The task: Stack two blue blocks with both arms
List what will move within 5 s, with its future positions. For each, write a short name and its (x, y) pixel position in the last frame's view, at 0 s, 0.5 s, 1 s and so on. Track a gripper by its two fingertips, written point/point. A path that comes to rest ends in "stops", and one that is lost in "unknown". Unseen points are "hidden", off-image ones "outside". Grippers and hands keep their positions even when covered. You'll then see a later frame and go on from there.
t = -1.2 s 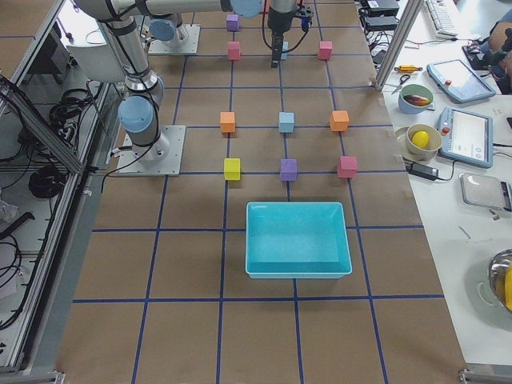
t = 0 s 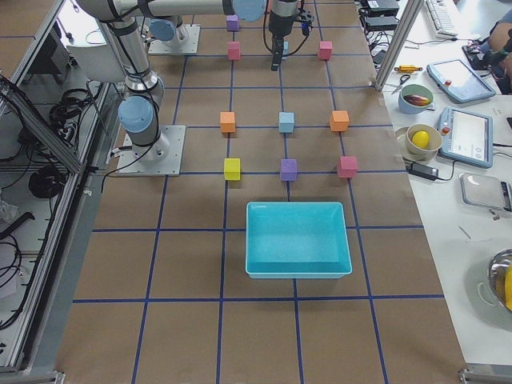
light blue block: (286, 122) (286, 122) (286, 122) (286, 122) (286, 122) (286, 122) (283, 106) (280, 85) (274, 82) (270, 83) (267, 83)
left gripper: (274, 70)/(274, 62) (282, 88)/(283, 80) (291, 106)/(291, 97) (293, 117)/(294, 108) (291, 121)/(291, 112) (289, 125)/(289, 117) (286, 110)/(285, 102) (281, 89)/(281, 81) (276, 86)/(276, 78) (271, 86)/(272, 79) (269, 86)/(270, 79)
right gripper: (280, 23)/(280, 17) (281, 26)/(281, 20) (282, 29)/(282, 23) (282, 35)/(282, 28) (282, 42)/(282, 36) (282, 50)/(282, 43) (282, 52)/(282, 45) (282, 53)/(282, 46) (282, 47)/(282, 40) (283, 40)/(283, 33) (284, 35)/(284, 29)

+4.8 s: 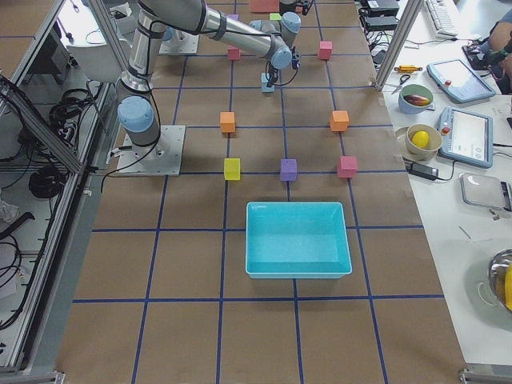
left gripper: (269, 86)/(270, 79) (270, 86)/(270, 78) (270, 86)/(270, 78) (282, 86)/(282, 78) (284, 81)/(284, 73) (280, 74)/(280, 66) (276, 67)/(276, 59) stops
right gripper: (284, 35)/(284, 29) (283, 35)/(283, 29) (282, 35)/(282, 29) (276, 40)/(276, 34) (272, 51)/(272, 44) (271, 62)/(271, 55) (269, 74)/(269, 67) (272, 60)/(272, 53) (276, 45)/(276, 38) (280, 29)/(280, 23) (280, 27)/(280, 21)

